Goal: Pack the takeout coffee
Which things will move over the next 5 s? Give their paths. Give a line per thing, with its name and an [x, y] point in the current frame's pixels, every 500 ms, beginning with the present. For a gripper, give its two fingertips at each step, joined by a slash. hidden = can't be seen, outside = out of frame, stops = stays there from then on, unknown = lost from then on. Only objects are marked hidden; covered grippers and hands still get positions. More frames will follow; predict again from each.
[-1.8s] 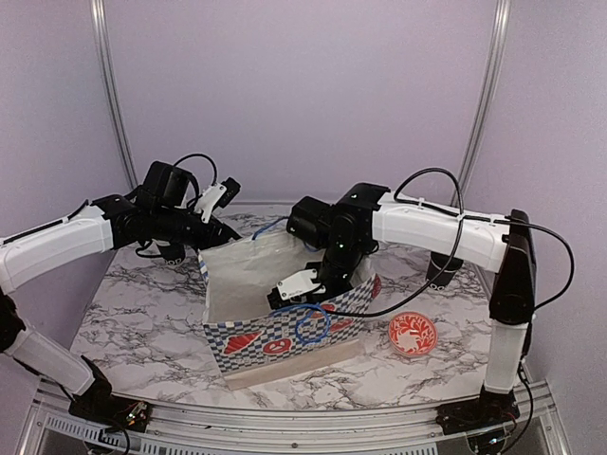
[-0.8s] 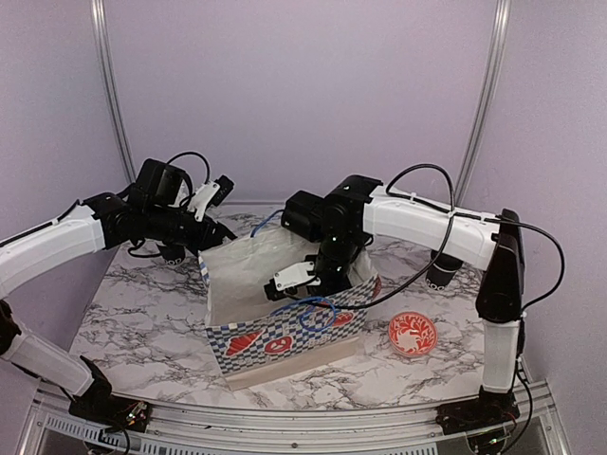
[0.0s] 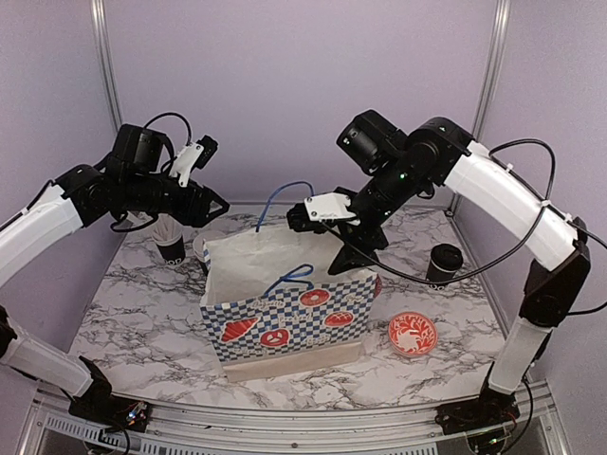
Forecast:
black lidded coffee cup: [443, 266] [443, 266] [443, 266] [443, 266] [442, 266] [442, 266] [442, 266] [442, 266] [442, 261] [436, 268] [408, 323]
robot's left gripper: [208, 197]/[227, 208] [202, 178]/[222, 188] [206, 179]/[227, 192] [206, 190]/[227, 203] [207, 190]/[228, 204] [208, 192]/[228, 206] [209, 194]/[229, 208] [211, 196]/[231, 210] [212, 200]/[231, 214] [209, 185]/[230, 200] [204, 160]/[227, 173]
robot's right gripper: [332, 272]/[319, 233] [413, 216]/[416, 185] [432, 246]/[447, 230] [438, 253]/[455, 240] [440, 254]/[457, 242] [439, 255]/[455, 243] [439, 254]/[455, 242] [439, 259]/[457, 245] [441, 260]/[454, 250] [439, 246]/[450, 228] [438, 323]/[429, 291]

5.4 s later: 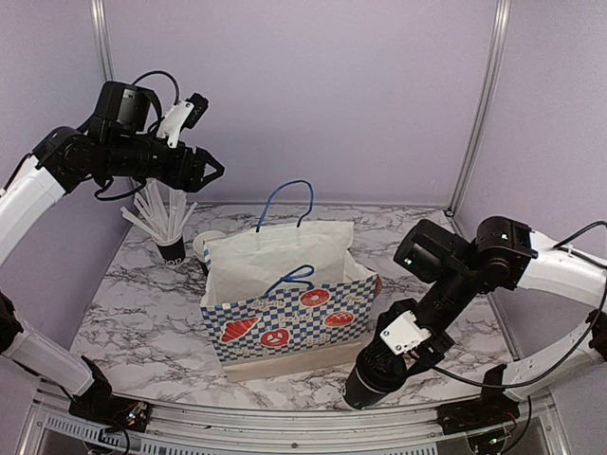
blue checkered paper bag: [286, 301] [271, 290] [259, 280] stops
black lidded coffee cup: [373, 377] [299, 369] [270, 362] [270, 369] [273, 371] [274, 370] [274, 370] [274, 370] [274, 370] [275, 371] [279, 362]
robot's left gripper: [197, 161]/[222, 171] [177, 170]/[201, 182] [161, 195]/[183, 209] [163, 205]/[180, 221] [245, 292]/[253, 334] [266, 329]/[273, 370] [266, 333]/[274, 371] [270, 339]/[276, 376] [273, 343]/[277, 378] [273, 346]/[278, 381] [280, 353]/[284, 387]
robot's right gripper: [397, 379]/[373, 349] [305, 378]/[289, 348] [273, 359]/[264, 328] [283, 381]/[265, 340] [355, 381]/[320, 334] [400, 340]/[383, 295] [396, 341]/[380, 296] [394, 343]/[379, 300] [394, 344]/[378, 302] [393, 345]/[377, 303] [391, 275]/[375, 221]

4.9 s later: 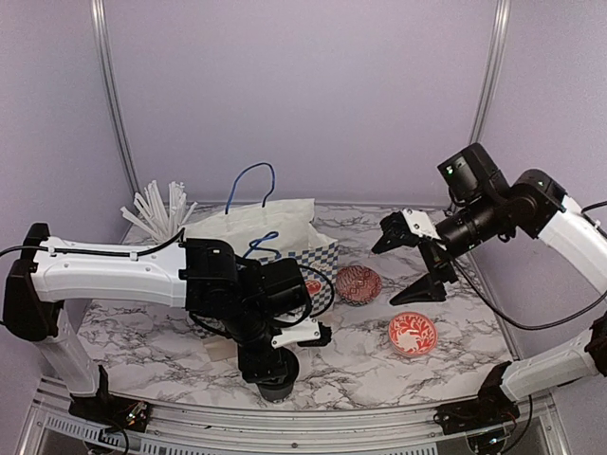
blue checkered paper bag: [258, 279] [258, 279] [258, 279] [258, 279] [259, 281] [267, 294] [281, 313] [281, 326] [262, 325] [257, 331] [257, 328]
black lidded coffee cup: [276, 374] [293, 314] [208, 183] [204, 205] [226, 252] [240, 291] [253, 329] [253, 336] [244, 331] [242, 326] hidden
black lidded coffee cup: hidden hidden hidden hidden hidden [302, 308] [304, 315] [306, 322] [304, 327] stops
robot's left gripper: [275, 351]/[279, 383] [274, 281]/[277, 334] [136, 131]/[156, 158] [173, 180]/[199, 206] [209, 231]/[229, 260] [222, 266]/[240, 296] [241, 309]/[256, 346] [240, 314]/[255, 352] [234, 310]/[250, 349] [229, 298]/[244, 336] [228, 294]/[243, 330]
robot's right gripper: [391, 302]/[374, 252] [331, 222]/[327, 181] [285, 211]/[289, 181] [278, 212]/[279, 210] [294, 231]/[294, 227] [311, 327]/[300, 305] [355, 224]/[348, 194] [323, 261]/[322, 239] [327, 290]/[323, 261] [317, 249]/[319, 228] [302, 256]/[305, 239]

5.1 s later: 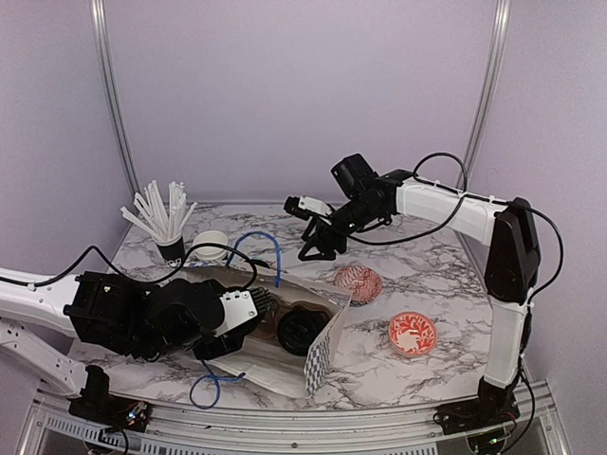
blue checkered paper bag: [257, 328] [256, 333] [257, 332] [258, 331] [259, 329] [260, 328] [255, 335] [250, 341] [254, 332] [263, 312] [274, 299]
black lidded coffee cup: [303, 330] [301, 335] [300, 335] [300, 333] [301, 332] [301, 331] [296, 336] [296, 341] [301, 339] [305, 332] [308, 327]
brown cardboard cup carrier: [277, 321] [276, 324] [276, 324] [277, 323] [278, 322] [278, 322] hidden [277, 334] [279, 332] [282, 329] [284, 327]
robot's left gripper: [229, 294]/[243, 329] [237, 296]/[249, 331] [238, 302]/[247, 338] [238, 302]/[246, 337] [241, 299]/[248, 334] [246, 298]/[252, 332] [246, 299]/[252, 332] [242, 301]/[248, 336] [245, 312]/[250, 347] [252, 307]/[256, 341] [264, 297]/[270, 328]
robot's right gripper: [302, 257]/[305, 240] [300, 260]/[303, 243] [299, 267]/[302, 251] [298, 269]/[301, 254] [295, 282]/[298, 269] [290, 285]/[293, 273] [285, 300]/[287, 290] [278, 315]/[279, 308] [284, 304]/[288, 295] [299, 280]/[304, 269] [317, 243]/[321, 231]

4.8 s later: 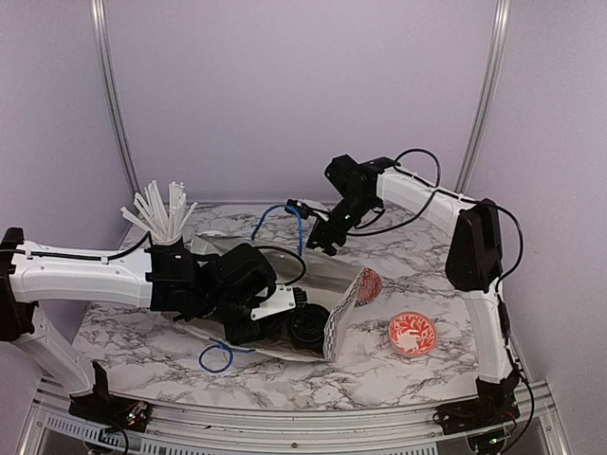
blue checkered paper bag: [269, 299] [285, 301] [297, 304] [295, 306] [294, 308] [289, 313] stops
black lidded coffee cup: [263, 321] hidden hidden [277, 327] [277, 327] hidden hidden hidden hidden hidden hidden
black lidded coffee cup: [308, 327] hidden hidden [331, 335] [332, 335] [321, 341] hidden hidden hidden hidden hidden
robot's left gripper: [259, 299]/[265, 331] [274, 292]/[281, 321] [276, 310]/[285, 337] [274, 311]/[284, 339] [274, 311]/[284, 340] [273, 295]/[285, 330] [278, 248]/[293, 283] [218, 175]/[239, 194] [116, 213]/[134, 212] [112, 216]/[123, 211] [137, 208]/[149, 202]
robot's right gripper: [306, 260]/[311, 248] [336, 232]/[339, 222] [349, 238]/[350, 228] [350, 240]/[351, 230] stops

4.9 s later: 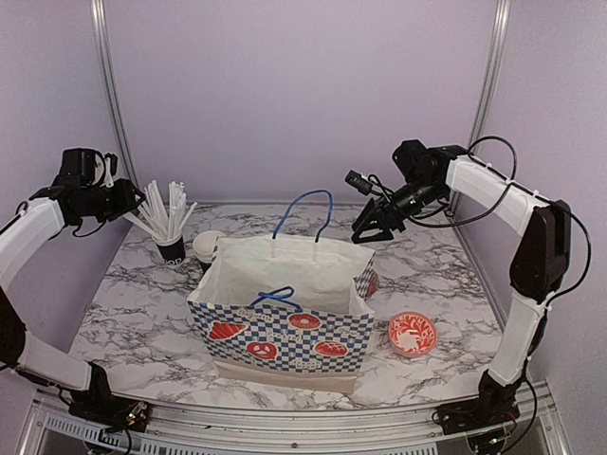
white paper-wrapped straw: [163, 220] [163, 220] [163, 217] [157, 179] [206, 173] [262, 248] [289, 305] hidden hidden hidden hidden
white paper-wrapped straw: [175, 220] [175, 220] [175, 220] [175, 220] [175, 220] [175, 220] [175, 220] [175, 220] [175, 220] [175, 220] [168, 192]
robot's left gripper: [131, 204]/[144, 198] [155, 216]/[164, 213] [156, 208]/[156, 208] [137, 160]/[137, 160] [165, 125]/[165, 125] [251, 201]/[251, 201] [219, 173]/[235, 177] [158, 207]/[179, 212] [166, 212]/[178, 216] [169, 209]/[170, 209] [154, 177]/[154, 177]
robot's right gripper: [354, 240]/[355, 230] [354, 241]/[355, 231] [354, 241]/[354, 232] [352, 239]/[353, 230] [352, 239]/[353, 230] [353, 239]/[353, 230] [353, 243]/[354, 234] [353, 244]/[354, 235] [353, 245]/[354, 236] [353, 247]/[354, 238] [351, 250]/[352, 242]

